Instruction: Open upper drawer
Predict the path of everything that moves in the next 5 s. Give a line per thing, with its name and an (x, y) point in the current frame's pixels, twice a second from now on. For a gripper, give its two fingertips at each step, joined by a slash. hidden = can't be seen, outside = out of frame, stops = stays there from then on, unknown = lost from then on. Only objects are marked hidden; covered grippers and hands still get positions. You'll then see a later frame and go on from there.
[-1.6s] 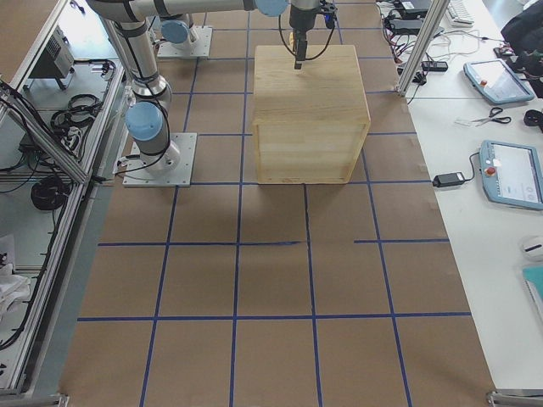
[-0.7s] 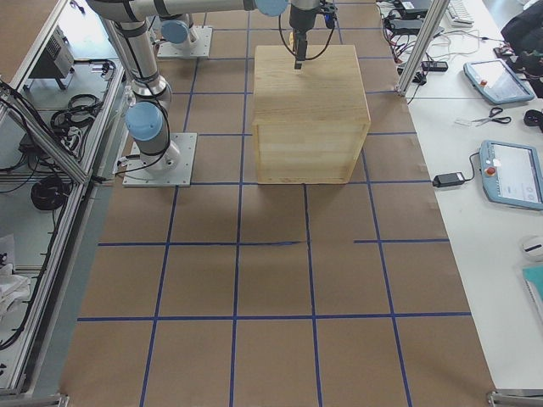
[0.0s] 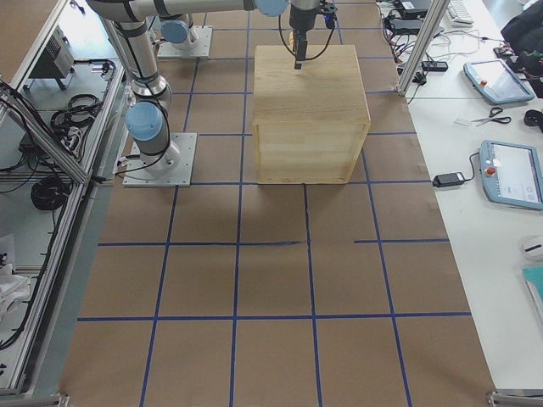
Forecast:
robot's left gripper: outside outside outside outside outside outside outside/(300, 8) (301, 22)/(303, 30) (302, 37)/(304, 42) (303, 48)/(305, 54) (302, 52)/(304, 58)

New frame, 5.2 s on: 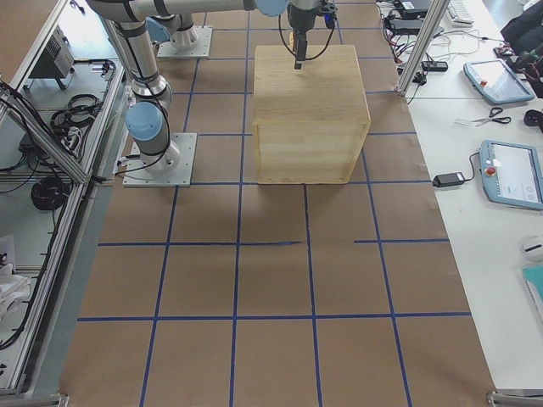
robot's left gripper: (301, 53)/(303, 59) (301, 54)/(303, 60) (302, 56)/(303, 62) (303, 57)/(304, 64) (304, 54)/(305, 62) (305, 52)/(306, 60) (306, 51)/(307, 59) (307, 49)/(308, 57) (306, 45)/(308, 53) (308, 41)/(310, 50) (310, 38)/(312, 46)

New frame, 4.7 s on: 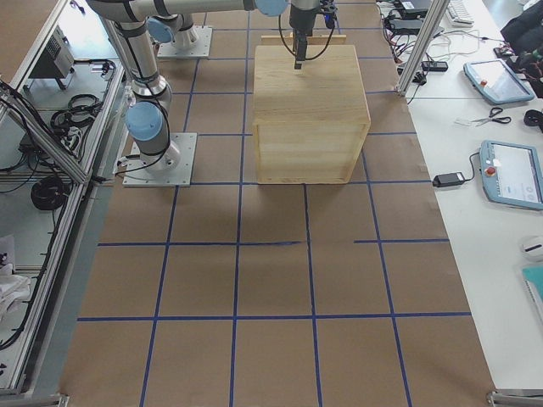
wooden upper drawer: (305, 67) (305, 64) (305, 62) (305, 61) (305, 59) (305, 57) stops
robot's left gripper: (308, 40)/(310, 49) (310, 37)/(312, 46) (311, 35)/(313, 43) (310, 33)/(312, 42) (311, 30)/(312, 39) (312, 29)/(312, 38) (312, 26)/(313, 36) (313, 25)/(313, 35) (311, 20)/(310, 30) outside/(311, 7) outside

